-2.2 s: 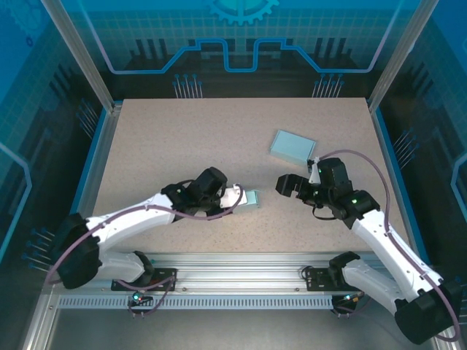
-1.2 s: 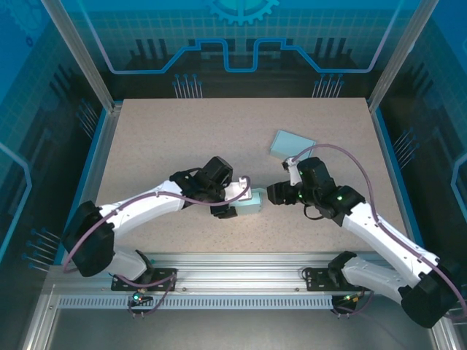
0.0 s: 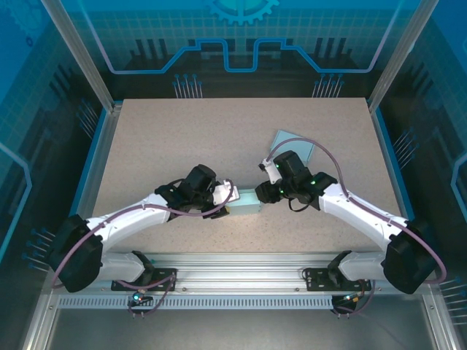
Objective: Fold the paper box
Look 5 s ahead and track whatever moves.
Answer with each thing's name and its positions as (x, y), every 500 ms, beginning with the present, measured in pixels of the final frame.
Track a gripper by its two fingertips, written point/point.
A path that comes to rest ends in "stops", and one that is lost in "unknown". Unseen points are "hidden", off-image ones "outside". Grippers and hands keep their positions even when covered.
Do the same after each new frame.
robot's left gripper: (223, 193)/(227, 208) (225, 195)/(228, 206) (226, 195)/(229, 206) (228, 194)/(230, 204) (226, 192)/(232, 208) (209, 182)/(220, 194) (200, 193)/(210, 201) (203, 192)/(212, 200) (203, 194)/(209, 200) (208, 199)/(208, 199) (210, 201)/(210, 201)

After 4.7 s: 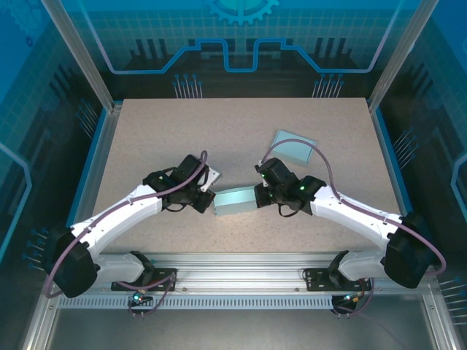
light blue paper box: (236, 201) (233, 201) (232, 201) (234, 200) (237, 200) (237, 199) (234, 198) (230, 198) (228, 199) stops
robot's left gripper: (209, 200)/(209, 200) (210, 201)/(210, 201) (209, 199)/(209, 199) (216, 198)/(217, 198) (218, 195)/(218, 195) (219, 192)/(220, 192) (211, 197)/(211, 197) (208, 197)/(209, 197) (194, 189)/(209, 190) (191, 194)/(205, 190) (195, 192)/(207, 186)
robot's right gripper: (258, 192)/(259, 192) (257, 192)/(257, 192) (256, 193)/(257, 193) (263, 195)/(263, 195) (264, 193)/(264, 193) (264, 193)/(265, 193) (259, 194)/(259, 193) (255, 194)/(255, 194) (251, 194)/(252, 194) stops

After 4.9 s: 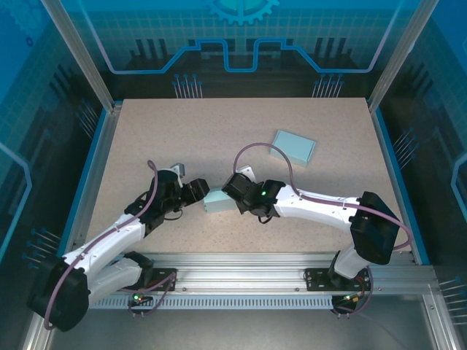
robot's left gripper: (194, 191)/(207, 185) (200, 193)/(207, 189) (202, 192)/(209, 189) (203, 193)/(210, 189) (204, 192)/(211, 189) (205, 192)/(210, 190) (204, 192)/(207, 191) (204, 189)/(207, 188) (196, 197)/(204, 195) stops
robot's right gripper: (249, 195)/(250, 194) (249, 194)/(249, 194) (242, 201)/(255, 196) (245, 185)/(258, 183) (247, 188)/(258, 188) (248, 189)/(256, 189) (247, 190)/(254, 190) (247, 187)/(253, 187) (244, 189)/(253, 189) (240, 191)/(265, 187) (225, 197)/(250, 190)

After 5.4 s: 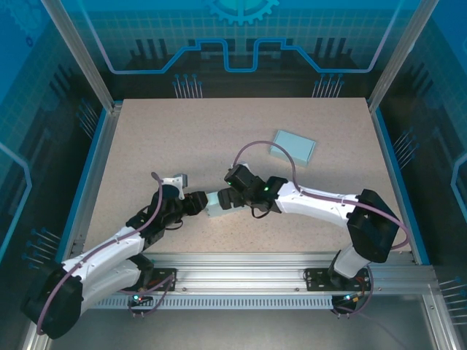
light blue paper box: (226, 201) (227, 200) (227, 199) (228, 198) (229, 197) (232, 187) (237, 169) (235, 162) (233, 156) (231, 152) (231, 152)
robot's left gripper: (197, 197)/(205, 195) (198, 196)/(206, 195) (197, 181)/(212, 189) (215, 183)/(224, 203) (215, 193)/(219, 203) (217, 184)/(221, 194) (228, 160)/(229, 170) (222, 151)/(223, 163) (221, 148)/(223, 170) (186, 129)/(207, 148) (159, 166)/(186, 174)
robot's right gripper: (226, 197)/(250, 190) (241, 189)/(249, 188) (240, 189)/(249, 188) (240, 189)/(249, 188) (241, 190)/(250, 189) (257, 190)/(276, 189) (286, 193)/(312, 195) (294, 198)/(321, 201) (294, 199)/(321, 201) (294, 192)/(323, 191) (297, 184)/(326, 179)

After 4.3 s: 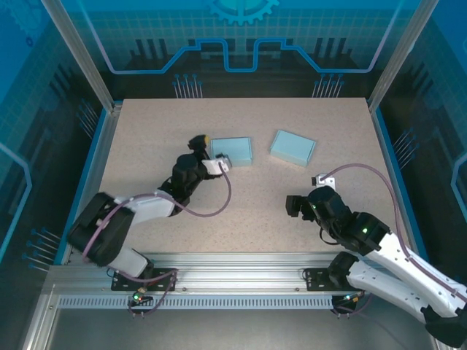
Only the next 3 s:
robot's left gripper: (208, 138)/(219, 160) (162, 154)/(189, 165) (144, 174)/(171, 175) (151, 172)/(176, 172) (152, 159)/(176, 159) stops
robot's right gripper: (293, 197)/(321, 197) (293, 185)/(323, 181) (304, 182)/(332, 178) (305, 176)/(332, 172) (300, 174)/(326, 168) (299, 169)/(323, 164) (300, 163)/(324, 158)

